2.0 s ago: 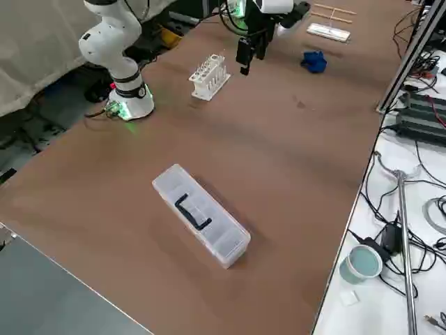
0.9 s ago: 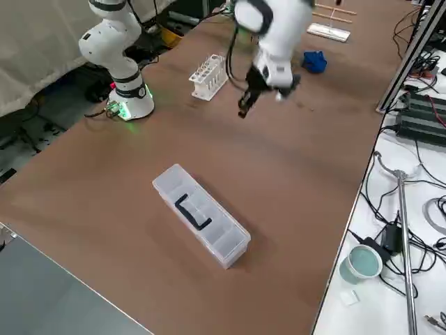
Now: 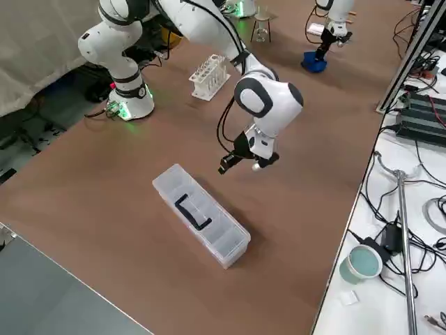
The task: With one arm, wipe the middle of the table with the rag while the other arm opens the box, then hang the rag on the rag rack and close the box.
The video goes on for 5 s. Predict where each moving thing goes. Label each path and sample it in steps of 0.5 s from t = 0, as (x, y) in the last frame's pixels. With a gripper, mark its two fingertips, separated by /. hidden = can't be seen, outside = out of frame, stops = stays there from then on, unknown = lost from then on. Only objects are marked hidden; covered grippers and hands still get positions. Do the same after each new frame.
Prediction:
clear plastic box with black handle: (201, 215) (201, 215) (201, 215) (201, 215) (200, 215) (200, 216) (198, 215) (197, 215) (192, 221) (187, 226) (186, 228)
blue rag: (314, 61) (303, 73) (292, 84) (294, 89) (298, 92) (300, 94) (299, 93) (297, 91) (310, 70) (324, 48) (337, 21)
robot's left gripper: (318, 61)/(322, 57) (312, 66)/(313, 65) (296, 80)/(297, 79) (298, 83)/(299, 82) (301, 92)/(302, 91) (309, 84)/(309, 83) (315, 79)/(315, 78) (302, 86)/(302, 85) (308, 82)/(309, 81) (328, 48)/(329, 47) (342, 9)/(343, 8)
robot's right gripper: (221, 172)/(221, 172) (213, 187)/(213, 187) (207, 190)/(207, 190) (204, 193)/(204, 193) (203, 193)/(203, 193) (203, 193)/(203, 193) (201, 189)/(201, 188) (189, 192)/(189, 192) (145, 210)/(145, 210) (158, 204)/(159, 204) (211, 135)/(223, 126)

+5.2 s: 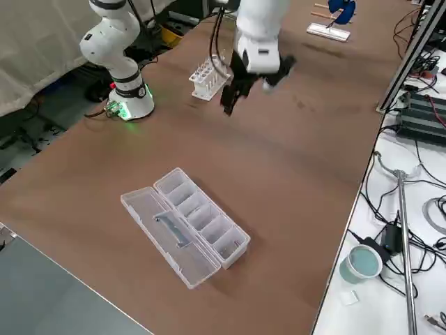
robot's left gripper: (347, 3)/(347, 2) (349, 1)/outside (347, 4)/(348, 3) (346, 5)/(347, 4) (345, 6)/(348, 2) (345, 7)/(348, 3) (343, 11)/(347, 5) (342, 13)/(347, 7) (345, 11)/(350, 6) (349, 9)/(354, 4) (358, 3)/outside
robot's right gripper: (230, 110)/(244, 94) (248, 65)/(261, 48) (244, 64)/(258, 48) (242, 67)/(257, 51) (242, 72)/(256, 56) (242, 72)/(257, 56) (242, 72)/(257, 55) (242, 72)/(257, 56) (233, 79)/(236, 77) (154, 119)/(154, 119) (88, 179)/(88, 178)

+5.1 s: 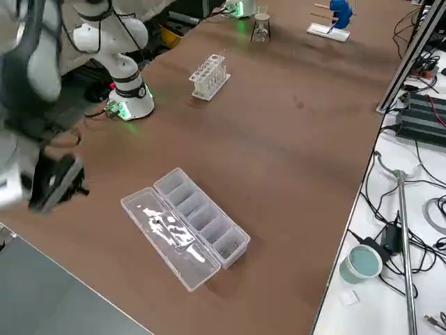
clear plastic box with black handle: (186, 228) (186, 228) (186, 228) (188, 225) (192, 220) (197, 217) (201, 215) stops
robot's right gripper: (86, 192)/(86, 192) (94, 225)/(94, 224) (112, 233)/(112, 233) (128, 218)/(128, 218) (143, 202)/(143, 202) (168, 187)/(168, 186) (178, 188)/(178, 187) (178, 177)/(178, 177) (208, 120)/(211, 109) (245, 97)/(255, 74) (243, 93)/(254, 74)

